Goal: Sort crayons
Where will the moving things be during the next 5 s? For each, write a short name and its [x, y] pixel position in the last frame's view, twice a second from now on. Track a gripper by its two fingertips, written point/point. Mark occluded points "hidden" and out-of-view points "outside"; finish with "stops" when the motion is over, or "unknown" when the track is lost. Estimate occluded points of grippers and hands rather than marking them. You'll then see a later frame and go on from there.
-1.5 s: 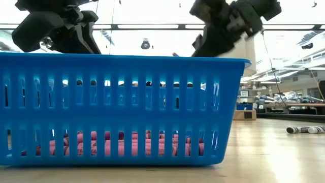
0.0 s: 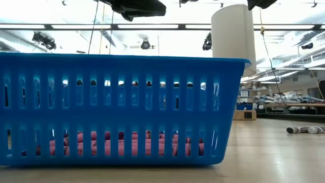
gray crayon: hidden hidden hidden hidden hidden [58, 24] [42, 45] hidden hidden hidden hidden
robot's left gripper: [164, 12]/[164, 9] [164, 11]/[164, 10] [158, 7]/[158, 6] [128, 27]/[127, 26] [89, 52]/[88, 52] [51, 64]/[49, 64] [30, 85]/[28, 85] [16, 102]/[14, 102] outside outside [57, 50]/[48, 50]
robot's right gripper: outside outside outside outside [153, 1]/[153, 4] [154, 4]/[154, 7] [155, 5]/[154, 7] [155, 7]/[154, 9] [155, 8]/[154, 10] [155, 8]/[154, 10] [159, 23]/[158, 25]

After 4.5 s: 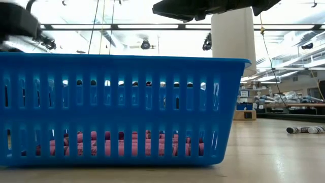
robot's left gripper: outside [57, 50]/[48, 50] [93, 37]/[89, 40] [108, 43]/[105, 45] [114, 47]/[110, 50] [114, 47]/[110, 49] [114, 47]/[110, 50] [114, 47]/[110, 50] [114, 47]/[110, 50] [113, 48]/[109, 50] [150, 11]/[145, 7]
robot's right gripper: [155, 8]/[154, 10] [159, 23]/[158, 25] [182, 64]/[180, 65] [231, 99]/[226, 100] [287, 109]/[278, 109] [283, 102]/[274, 101] [292, 119]/[281, 116] [297, 133]/[286, 130] [288, 135]/[281, 134] [272, 134]/[270, 134] [293, 111]/[291, 111]

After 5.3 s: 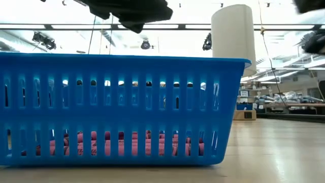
black crayon with gray wrapper: hidden hidden hidden hidden hidden [270, 72] hidden [182, 47] [168, 40] [165, 29] [166, 27]
robot's left gripper: [168, 11]/[163, 5] [178, 7]/[176, 0] outside [168, 4]/outside [136, 12]/[130, 11] [144, 39]/[140, 40] [132, 50]/[127, 53] [143, 49]/[142, 50] [149, 47]/[149, 46] [162, 48]/[163, 44] [171, 42]/[174, 37]
robot's right gripper: outside outside outside outside outside/[323, 77] [244, 67]/[243, 66] [200, 54]/[199, 54] [172, 32]/[172, 32] [161, 23]/[162, 23] [159, 11]/[159, 11] [159, 9]/[159, 9]

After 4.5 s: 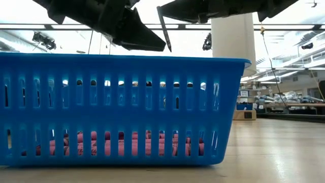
black crayon with gray wrapper: [165, 29] [166, 27] [166, 27] [167, 29] [166, 31] [158, 24] [135, 29] [51, 36] [11, 53] hidden hidden
robot's left gripper: [162, 48]/[163, 44] [171, 42]/[174, 37] [172, 39]/[176, 34] [174, 34]/[176, 32] [174, 33]/[174, 32] [167, 28]/[168, 26] [147, 40]/[147, 39] [56, 53]/[54, 50] [6, 83]/[2, 82] outside [1, 81]/outside
robot's right gripper: [159, 11]/[159, 11] [159, 9]/[159, 9] [159, 8]/[159, 9] [159, 11]/[159, 11] [161, 21]/[162, 23] [162, 20]/[164, 22] [171, 14]/[173, 17] [171, 15]/[173, 17] [171, 11]/[172, 14] [171, 8]/[172, 12] [173, 14]/[173, 19]

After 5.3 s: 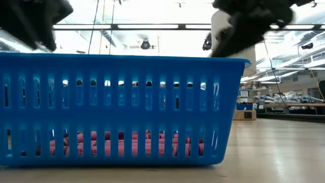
white crayon: hidden hidden hidden hidden hidden hidden [289, 107] [229, 72] [196, 38] [190, 29] [187, 24]
robot's left gripper: [50, 52]/[33, 50] [95, 44]/[89, 48] [104, 47]/[99, 52] [106, 47]/[102, 52] [106, 47]/[102, 52] [106, 47]/[102, 52] [107, 47]/[102, 51] [124, 30]/[120, 30] [157, 5]/[154, 2] [178, 8]/[178, 5] [182, 4]/[183, 0]
robot's right gripper: [205, 56]/[200, 59] [312, 99]/[297, 101] outside outside outside outside [290, 109]/[289, 109] [217, 68]/[216, 68] [189, 28]/[189, 28] [185, 19]/[185, 19] [183, 18]/[183, 19]

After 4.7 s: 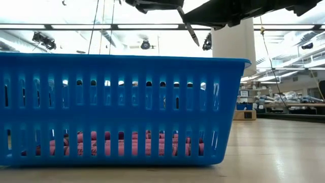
white crayon: [188, 25] [186, 24] [183, 29] [124, 29] [65, 18] hidden hidden hidden hidden hidden hidden
robot's left gripper: [180, 6]/[181, 2] [184, 3]/[185, 1] [183, 7]/[183, 5] [144, 23]/[143, 21] [80, 3]/outside outside outside outside [43, 2]/outside outside outside
robot's right gripper: [184, 19]/[184, 19] [183, 17]/[183, 18] [183, 13]/[182, 16] [187, 22]/[186, 25] [188, 24]/[187, 27] [188, 25]/[187, 28] [188, 25]/[187, 28] [188, 26]/[187, 29] [200, 2]/[198, 7] outside/[214, 1] [226, 1]/[226, 3]

